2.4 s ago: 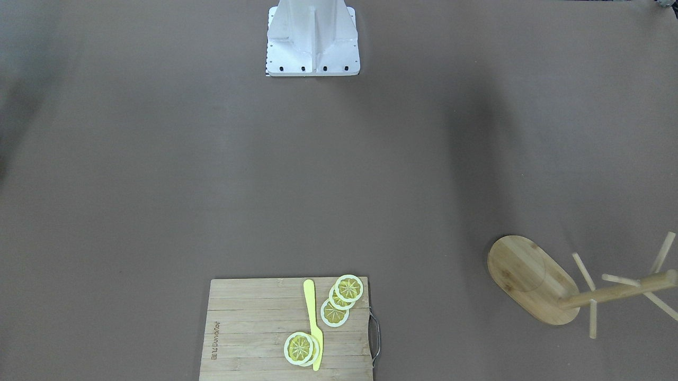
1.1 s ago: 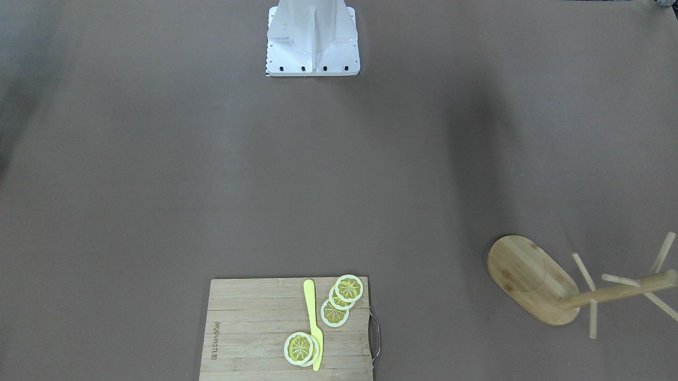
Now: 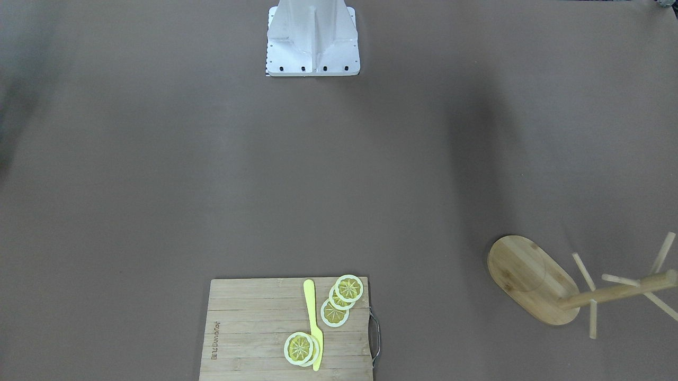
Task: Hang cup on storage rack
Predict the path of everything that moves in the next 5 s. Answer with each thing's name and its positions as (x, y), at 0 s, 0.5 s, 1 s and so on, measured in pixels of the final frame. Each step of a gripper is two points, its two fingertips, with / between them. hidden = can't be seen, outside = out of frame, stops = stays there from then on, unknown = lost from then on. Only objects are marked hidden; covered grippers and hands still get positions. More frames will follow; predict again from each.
blue mug: hidden hidden (1, 173) (93, 179) (222, 188) (307, 194) (320, 192) (322, 189) stops
robot's right gripper: outside outside outside (11, 192)/(9, 193) (192, 195)/(190, 196) (291, 197)/(290, 199) (309, 199)/(307, 200) (310, 190)/(309, 191) (306, 190)/(305, 191) (315, 186)/(305, 194) (321, 182)/(293, 205)

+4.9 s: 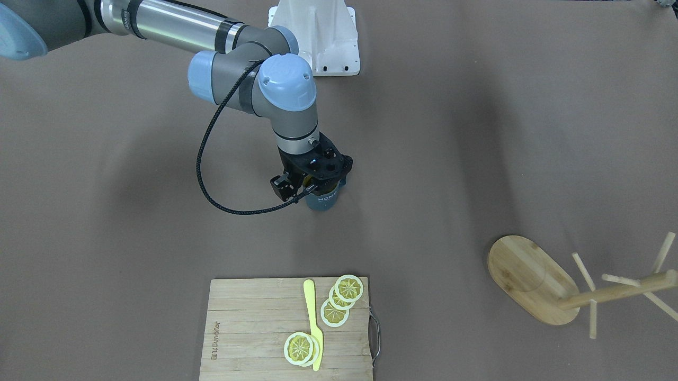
robot's left gripper: outside outside outside (668, 122)/(630, 107) (597, 109)/(563, 87) (538, 122)/(506, 97) (482, 153)/(448, 127) (438, 172)/(407, 143) (403, 185)/(377, 155) (380, 175)/(358, 145) (363, 169)/(342, 140)
robot's right gripper: (321, 183)/(297, 202) (317, 182)/(283, 209) (279, 199)/(239, 226) (239, 213)/(196, 237) (210, 215)/(167, 237) (192, 214)/(152, 234) (165, 222)/(122, 241) (144, 223)/(94, 242) (142, 224)/(92, 242) (122, 229)/(71, 246) (115, 229)/(63, 247)

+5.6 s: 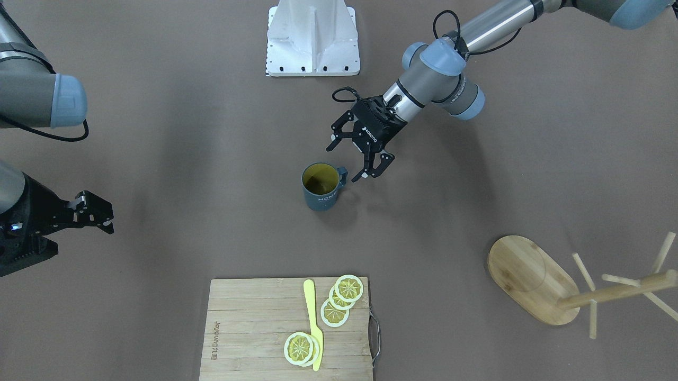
blue mug: (323, 186) (323, 186) (323, 186) (324, 187) (324, 187) (332, 189) (352, 194) (371, 198) (413, 192) (456, 185) (478, 190)
robot's left gripper: (352, 179)/(330, 151) (358, 190)/(335, 164) (356, 190)/(336, 168) (346, 183)/(333, 167) (343, 179)/(333, 167) (342, 179)/(337, 173) (342, 182)/(336, 176) (365, 187)/(359, 180) (428, 175)/(423, 167) (458, 166)/(455, 158) (475, 164)/(475, 156)
robot's right gripper: (110, 231)/(59, 250) (111, 231)/(59, 250) (112, 232)/(61, 252) (113, 233)/(62, 252) (115, 233)/(63, 252) (116, 232)/(64, 251) (117, 229)/(66, 249) (119, 226)/(68, 247) (127, 225)/(76, 247) (130, 224)/(78, 246) (109, 219)/(55, 241)

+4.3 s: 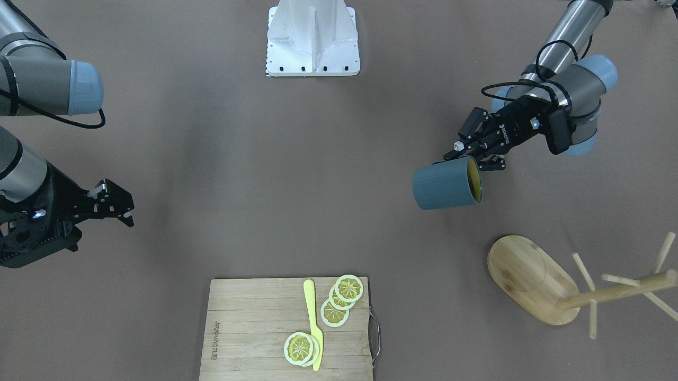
blue mug: (447, 183) (469, 188) (490, 193) (510, 199) (522, 215) (534, 232) (547, 247) (562, 259) (577, 271) (587, 277) (591, 274)
robot's left gripper: (448, 169)/(444, 160) (467, 162)/(466, 154) (486, 170)/(487, 163) (494, 176)/(495, 169) (496, 187)/(497, 180) (507, 202)/(509, 196) (531, 217)/(535, 213) (558, 231)/(567, 228) (565, 243)/(575, 242) (568, 242)/(579, 242) (573, 239)/(584, 239)
robot's right gripper: (130, 224)/(78, 246) (126, 222)/(73, 245) (41, 218)/outside outside outside outside outside outside outside stops

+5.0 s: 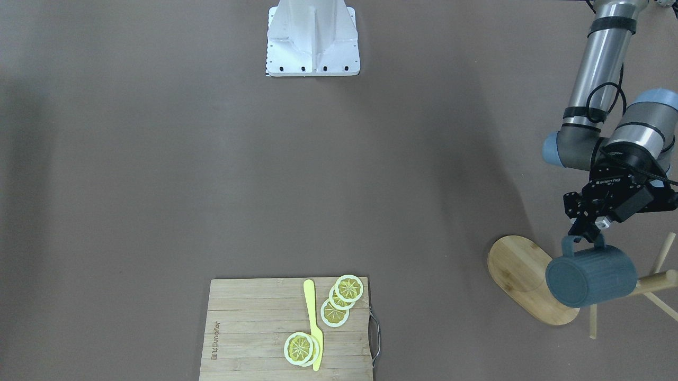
blue mug: (591, 274) (595, 272) (599, 270) (603, 271) (605, 290) (604, 289) stops
robot's left gripper: (573, 239)/(584, 239) (581, 234)/(592, 234) (584, 235)/(596, 235) (586, 236)/(598, 237) (582, 237)/(612, 237) (588, 229)/(646, 229) (617, 189)/outside outside outside outside outside

